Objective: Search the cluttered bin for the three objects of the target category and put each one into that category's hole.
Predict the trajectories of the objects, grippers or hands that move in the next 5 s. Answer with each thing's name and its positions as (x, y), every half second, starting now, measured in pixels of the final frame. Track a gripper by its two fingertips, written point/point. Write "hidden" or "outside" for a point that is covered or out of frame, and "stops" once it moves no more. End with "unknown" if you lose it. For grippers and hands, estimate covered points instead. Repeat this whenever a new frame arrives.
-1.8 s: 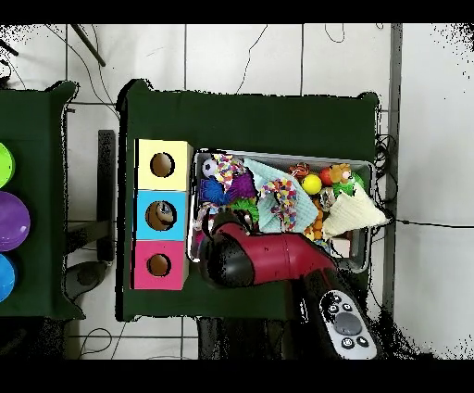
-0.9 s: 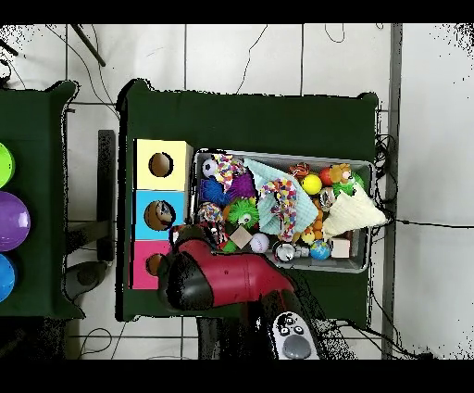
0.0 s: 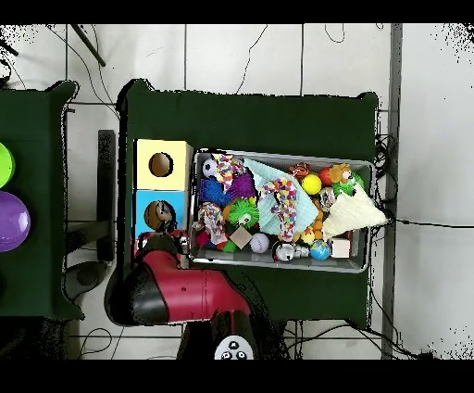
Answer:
gripper: (176, 222)/(176, 221) (187, 225)/(187, 225) (194, 227)/(195, 227) (191, 226)/(191, 226) (184, 227)/(185, 227) (181, 212)/(182, 212) (180, 199)/(181, 199) (183, 191)/(183, 191) (183, 187)/(184, 187) (183, 187)/(184, 187) (192, 184)/(192, 184)

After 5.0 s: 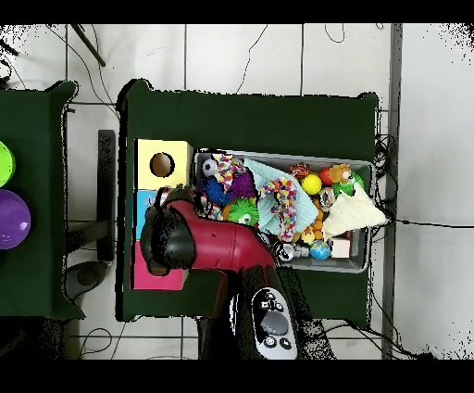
grey and blue plush toy: (169, 196) (164, 196) (153, 199) (146, 201) (146, 191) (180, 182) (209, 188) stops
gripper: (191, 184)/(192, 184) (190, 184)/(190, 184) (183, 186)/(183, 186) (168, 193)/(168, 193) (159, 186)/(159, 186) (163, 181)/(163, 181) (190, 193)/(190, 193) (206, 203)/(206, 203) (260, 204)/(260, 204) (272, 219)/(272, 219) (243, 208)/(243, 208)

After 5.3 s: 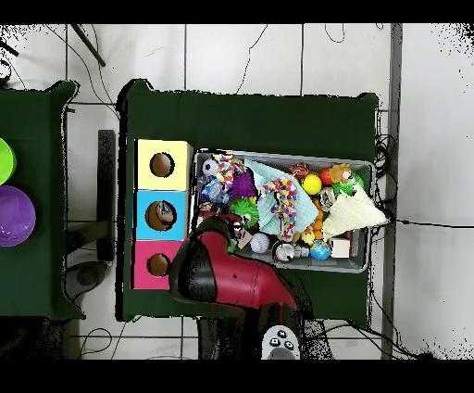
gripper: (227, 203)/(230, 204) (219, 199)/(235, 201) (219, 203)/(234, 206) (215, 207)/(229, 209) (210, 206)/(224, 208) (211, 201)/(225, 203) (213, 197)/(226, 199) (213, 196)/(226, 197) (208, 191)/(222, 192) (206, 197)/(220, 198) (206, 198)/(220, 200)

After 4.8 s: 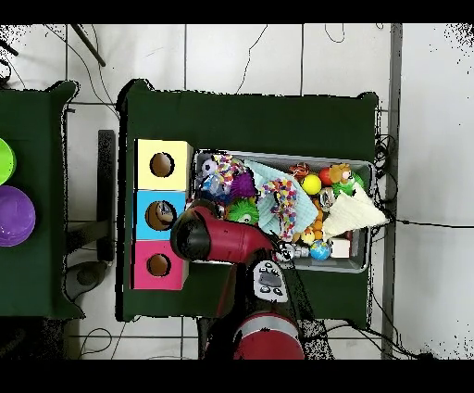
gripper: (206, 198)/(220, 200) (206, 199)/(220, 200) (206, 200)/(220, 202) (209, 186)/(223, 193) (207, 193)/(219, 202) (209, 207)/(220, 218) (212, 210)/(223, 220) (210, 208)/(220, 218) (207, 208)/(217, 218) (204, 208)/(214, 217) (204, 206)/(214, 216)

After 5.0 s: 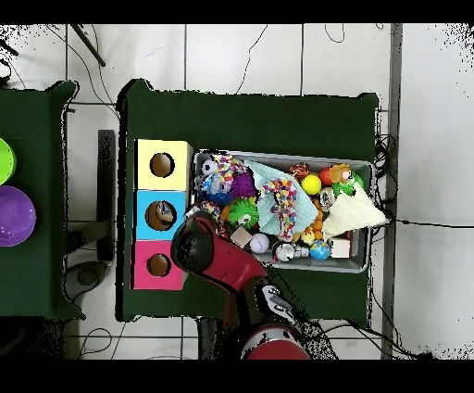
gripper: (204, 206)/(214, 216) (204, 201)/(214, 211) (208, 201)/(218, 211) (212, 201)/(222, 211) (212, 196)/(222, 205) (211, 196)/(221, 204) (206, 195)/(217, 203) (200, 189)/(212, 197) (203, 183)/(215, 192) (207, 182)/(219, 192) (212, 183)/(223, 193)

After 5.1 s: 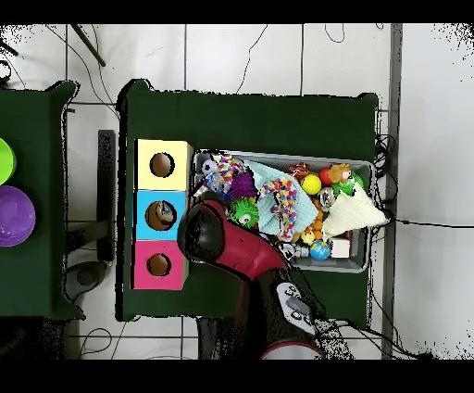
grey and blue plush toy: (213, 184) (213, 184) (212, 183) (212, 182) (212, 180) (210, 174) (207, 167) (202, 167) (201, 185) (199, 203) (188, 211)
gripper: (213, 183)/(224, 193) (219, 184)/(229, 194) (219, 183)/(229, 193) (222, 183)/(226, 187) (221, 183)/(226, 187) (213, 174)/(219, 178) (210, 172)/(216, 176) (204, 172)/(210, 176) (207, 184)/(213, 188) (202, 203)/(208, 206) (194, 212)/(201, 215)

